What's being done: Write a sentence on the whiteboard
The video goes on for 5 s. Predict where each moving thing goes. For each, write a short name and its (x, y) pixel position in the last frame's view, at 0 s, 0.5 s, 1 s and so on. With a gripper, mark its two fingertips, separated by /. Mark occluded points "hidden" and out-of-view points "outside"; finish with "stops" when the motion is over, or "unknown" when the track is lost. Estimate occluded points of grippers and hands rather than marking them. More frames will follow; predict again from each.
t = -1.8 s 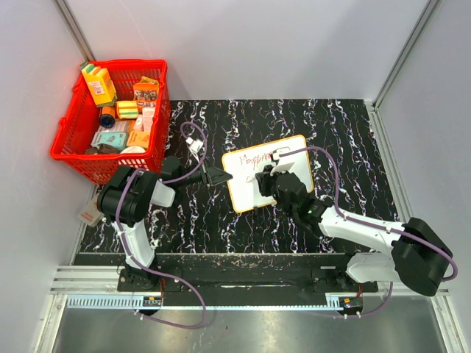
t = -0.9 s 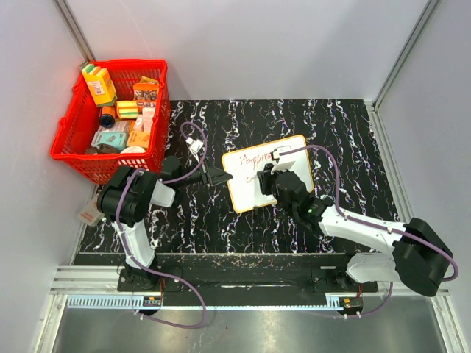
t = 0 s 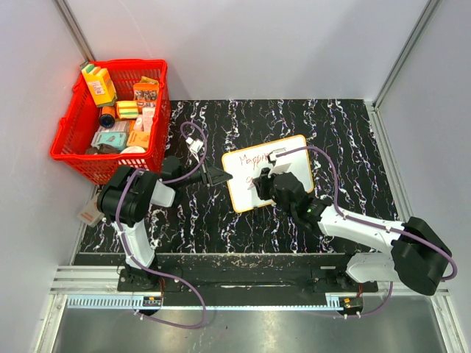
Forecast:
white marker with red tip: (258, 180) (263, 176) (266, 171) (265, 170) (264, 169) (263, 172) (264, 174) (264, 173) (268, 169) stops
robot's right gripper: (255, 180)/(258, 179) (260, 174)/(263, 173) (264, 168)/(267, 168) (262, 168)/(266, 168) (261, 167)/(264, 166) (262, 170)/(265, 169) (262, 172)/(265, 172) (263, 171)/(266, 170) (266, 167)/(269, 166) stops

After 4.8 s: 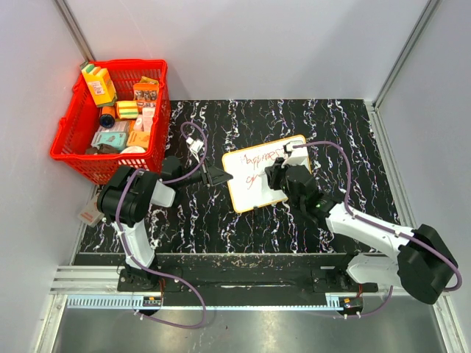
white marker with red tip: (269, 170) (270, 169) (271, 168) (271, 169) (270, 170) (270, 171) (271, 171) (273, 169) (275, 165) (281, 164) (286, 163)
robot's right gripper: (267, 168)/(271, 168) (271, 164)/(275, 164) (271, 166)/(275, 165) (270, 166)/(273, 166) (268, 168)/(271, 168) (268, 169)/(272, 168) (270, 170)/(273, 170) (272, 169)/(276, 169) (270, 164)/(273, 164) (275, 163)/(279, 162) (285, 160)/(288, 160)

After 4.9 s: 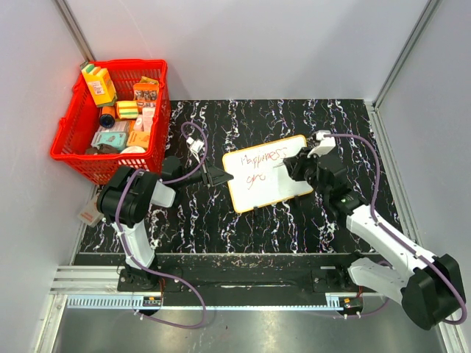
white marker with red tip: (286, 163) (286, 165) (285, 167) stops
robot's right gripper: (285, 159)/(288, 159) (285, 163)/(288, 162) (286, 163)/(289, 163) (280, 165)/(283, 165) (277, 164)/(280, 164) (277, 164)/(280, 164) (277, 165)/(280, 164) (278, 167)/(281, 167) (280, 168)/(283, 167) stops

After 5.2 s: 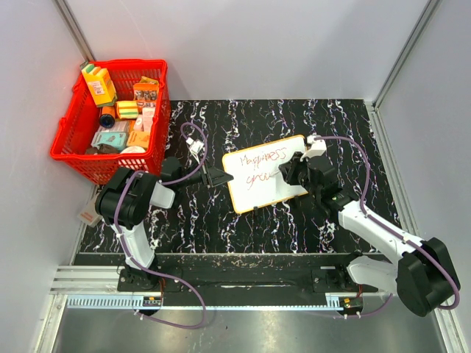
white marker with red tip: (282, 168) (283, 169) (285, 166) (287, 164) (288, 164) (288, 164) (286, 167) (288, 170) (288, 172) (289, 170) (292, 164)
robot's right gripper: (281, 166)/(284, 166) (283, 167)/(286, 167) (284, 164)/(287, 164) (286, 161)/(289, 161) (287, 161)/(290, 161) (287, 161)/(290, 162) (285, 165)/(288, 165) (286, 168)/(289, 168) (287, 170)/(290, 170) (285, 170)/(288, 171) (291, 162)/(295, 162)

